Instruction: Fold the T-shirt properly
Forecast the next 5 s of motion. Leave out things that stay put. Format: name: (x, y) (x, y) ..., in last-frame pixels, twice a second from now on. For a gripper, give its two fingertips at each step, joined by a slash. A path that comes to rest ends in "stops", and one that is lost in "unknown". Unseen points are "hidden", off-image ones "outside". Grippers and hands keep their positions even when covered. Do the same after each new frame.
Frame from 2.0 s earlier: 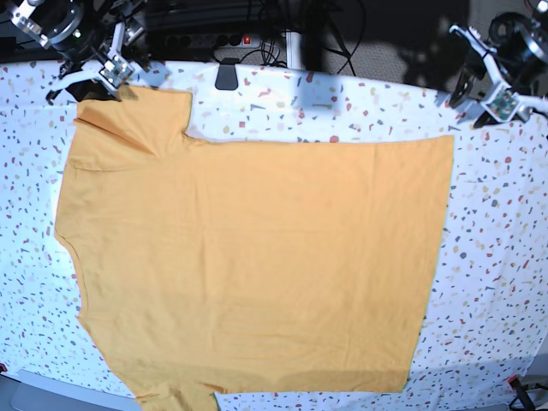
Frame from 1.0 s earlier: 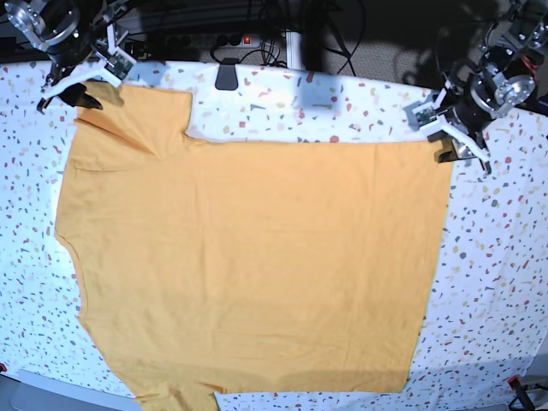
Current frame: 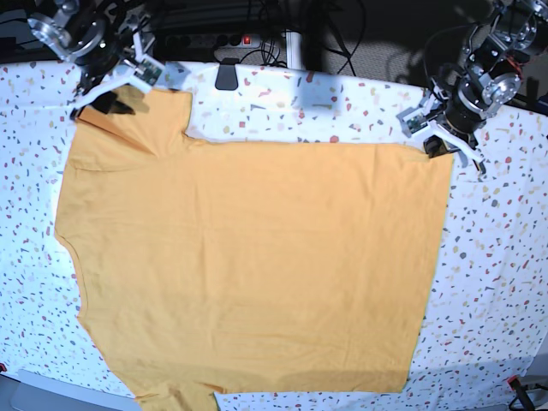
orange T-shirt: (241, 254) (241, 254) (241, 254) (241, 254) (243, 257) (244, 260) (244, 264) (241, 276) (242, 292) (245, 304) (247, 309)
robot's left gripper: (430, 146)/(429, 145) (430, 146)/(429, 145) (430, 146)/(429, 145) (430, 146)/(429, 145) (430, 146)/(429, 145) (433, 154)/(433, 153) (433, 181)/(433, 179) (431, 224)/(430, 223) (423, 261)/(422, 260) (423, 309)/(422, 308) (418, 287)/(418, 286)
robot's right gripper: (157, 76)/(141, 105) (147, 77)/(136, 104) (146, 79)/(136, 101) (144, 90)/(144, 90) (137, 122)/(136, 123) (136, 148)/(135, 149) (133, 179)/(132, 180) (139, 207)/(138, 207) (125, 257)/(124, 258) (106, 317)/(105, 318) (129, 318)/(129, 318)

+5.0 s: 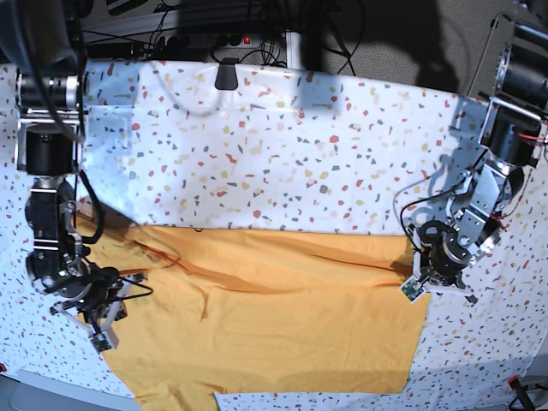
robot's left gripper: (418, 287)/(418, 286) (413, 287)/(412, 286) (412, 288)/(412, 287) (412, 288)/(412, 287) (413, 287)/(412, 286) (413, 287)/(412, 286) (414, 287)/(413, 286) (417, 284)/(416, 283) (417, 284)/(416, 283) (411, 294)/(410, 293) (440, 326)/(423, 312)
robot's right gripper: (129, 318)/(129, 318) (108, 302)/(89, 308) (115, 275)/(98, 286) (126, 272)/(114, 286) (123, 266)/(113, 277) (134, 270)/(126, 281) (121, 310)/(121, 310) (112, 341)/(112, 341) (125, 331)/(105, 348) (96, 307)/(71, 312) (107, 318)/(81, 322)

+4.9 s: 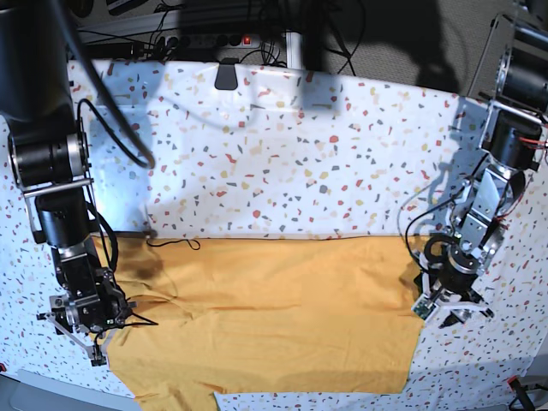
orange T-shirt: (248, 314) (248, 314) (248, 314) (248, 313) (242, 303) (239, 298) (239, 297) (239, 295) (245, 289) (253, 281) (256, 275)
robot's left gripper: (439, 324)/(423, 309) (432, 311)/(410, 308) (385, 305)/(364, 304) (391, 266)/(371, 266) (391, 247)/(371, 245) (407, 252)/(385, 246) (405, 307)/(384, 304) (391, 267)/(371, 262) (389, 251)/(372, 247) (406, 218)/(388, 213) (398, 193)/(380, 187)
robot's right gripper: (106, 317)/(80, 321) (160, 291)/(135, 297) (154, 275)/(130, 277) (152, 255)/(129, 256) (170, 230)/(145, 235) (173, 218)/(149, 224) (173, 219)/(149, 224) (174, 218)/(150, 224) (184, 215)/(159, 222) (169, 200)/(146, 207) (160, 161)/(137, 172)

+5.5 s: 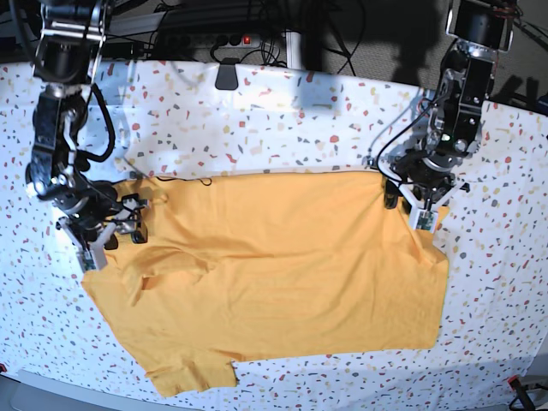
orange T-shirt: (260, 270) (259, 269) (258, 253) (246, 224) (240, 206) (238, 196) (235, 185) (235, 183) (235, 183) (237, 187) (240, 190)
robot's left gripper: (397, 193)/(378, 187) (397, 191)/(379, 185) (391, 175)/(372, 167) (390, 152)/(371, 145) (387, 125)/(368, 117) (387, 119)/(367, 111) (394, 117)/(373, 110) (428, 147)/(407, 138) (432, 135)/(413, 128) (461, 127)/(443, 120) (480, 140)/(461, 134)
robot's right gripper: (149, 246)/(124, 254) (141, 211)/(119, 217) (135, 174)/(112, 181) (118, 129)/(95, 137) (107, 94)/(84, 102) (102, 83)/(78, 92) (101, 84)/(78, 93) (101, 84)/(78, 94) (102, 85)/(79, 94) (102, 89)/(79, 99) (104, 122)/(80, 130)

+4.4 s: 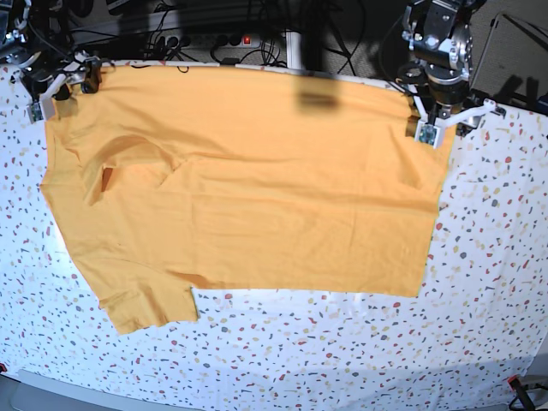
robot's left gripper: (460, 130)/(442, 122) (479, 134)/(461, 128) (483, 156)/(463, 151) (473, 158)/(452, 153) (460, 154)/(439, 149) (460, 154)/(439, 149) (471, 192)/(449, 186) (467, 332)/(442, 326) outside outside (443, 324)/(428, 326)
robot's right gripper: (102, 87)/(79, 97) (105, 112)/(81, 120) (106, 132)/(83, 141) (107, 150)/(83, 158) (114, 120)/(90, 127) (108, 120)/(83, 126) (85, 164)/(59, 167) (61, 239)/(32, 246) (47, 247)/(17, 253) (46, 260)/(17, 265) (51, 250)/(22, 256)

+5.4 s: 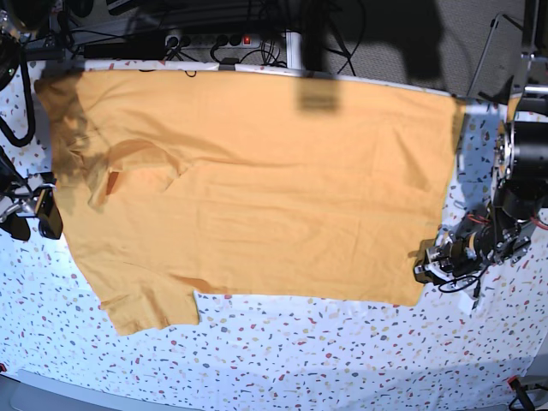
robot's left gripper: (431, 270)/(417, 273) (420, 279)/(406, 281) (418, 279)/(403, 281) (401, 287)/(400, 287) (400, 288)/(399, 288) (400, 287)/(399, 287) (400, 287)/(399, 287) (400, 287)/(399, 287) (400, 286)/(399, 286) (391, 291)/(390, 291) (395, 279)/(394, 279)
robot's right gripper: (60, 242)/(31, 248) (64, 240)/(36, 247) (64, 238)/(36, 246) (59, 242)/(30, 250) (46, 273)/(24, 269) (81, 276)/(59, 273) (94, 265)/(71, 263) (93, 245)/(71, 243) (86, 247)/(86, 247) (93, 272)/(92, 272) (89, 245)/(88, 246)

